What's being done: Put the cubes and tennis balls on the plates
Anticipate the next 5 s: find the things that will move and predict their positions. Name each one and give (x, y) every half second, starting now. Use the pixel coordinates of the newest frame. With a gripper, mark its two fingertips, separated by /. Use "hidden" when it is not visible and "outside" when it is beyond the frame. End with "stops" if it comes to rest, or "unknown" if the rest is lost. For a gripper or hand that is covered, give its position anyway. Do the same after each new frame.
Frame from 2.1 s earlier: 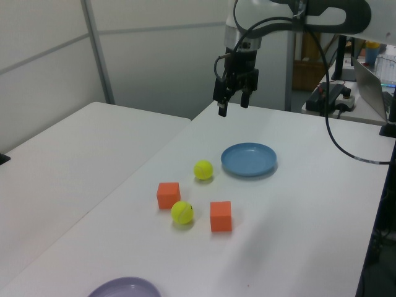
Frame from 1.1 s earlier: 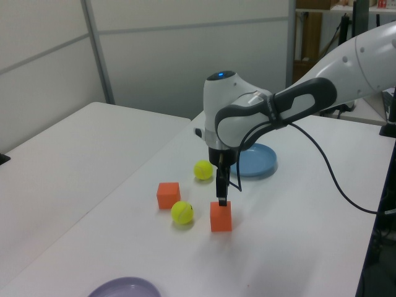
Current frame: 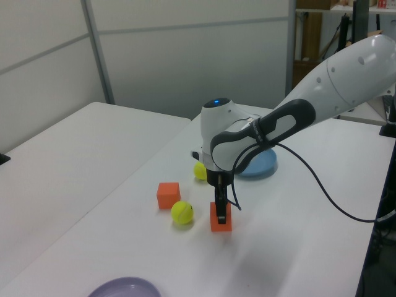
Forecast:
orange cube: (221, 217) (219, 214) (228, 163) (240, 147) (242, 156) (241, 160) stops
gripper: (223, 204)/(223, 222) (221, 207)/(221, 220) (231, 148)/(226, 159) (248, 141)/(242, 150) (248, 151)/(241, 160) (251, 143)/(241, 156) (227, 124)/(217, 136) (193, 144)/(184, 157) (181, 166)/(176, 181) (173, 181)/(168, 197) (171, 189)/(166, 201)

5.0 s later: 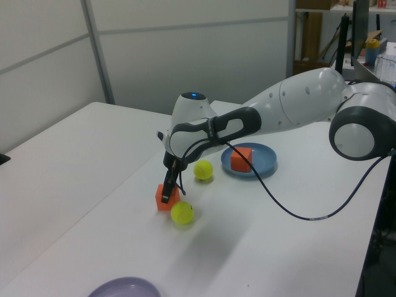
orange cube: (168, 197) (167, 175) (202, 151) (234, 138) (242, 141) (244, 143) stops
gripper: (170, 189)/(166, 201) (166, 174)/(162, 184) (209, 128)/(203, 136) (240, 132)/(232, 139) (246, 135)/(238, 142) (248, 137)/(239, 143) (257, 125)/(244, 134) (208, 125)/(204, 138) (198, 147)/(197, 163) (203, 149)/(204, 164) (205, 156)/(206, 171)

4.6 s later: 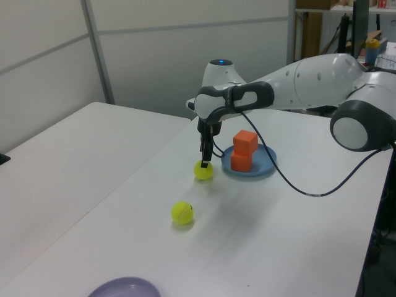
yellow tennis ball: (203, 170) (203, 171) (198, 169) (173, 189) (148, 252) (144, 276) (143, 294) (146, 296) stops
gripper: (204, 151)/(205, 166) (205, 158)/(206, 172) (203, 164)/(205, 175) (167, 162)/(167, 172) (151, 238)/(145, 258) (142, 265)/(136, 287) (143, 279)/outside (148, 216)/(133, 240) (176, 185)/(159, 202) (187, 194)/(171, 211) (194, 203)/(179, 220)

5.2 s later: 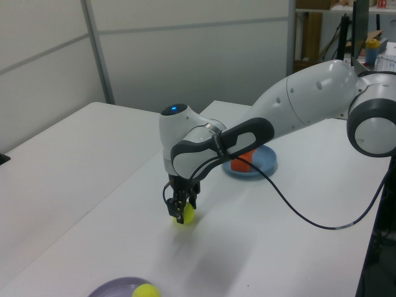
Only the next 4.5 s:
yellow tennis ball: (184, 213) (163, 208) (136, 252) (128, 274) (103, 295) hidden (93, 296) stops
gripper: (194, 207)/(182, 221) (174, 204)/(163, 217) (146, 244)/(138, 262) (137, 265)/(130, 285) (137, 263)/(127, 292) (165, 191)/(148, 211) (202, 149)/(182, 163) (208, 140)/(187, 153) stops

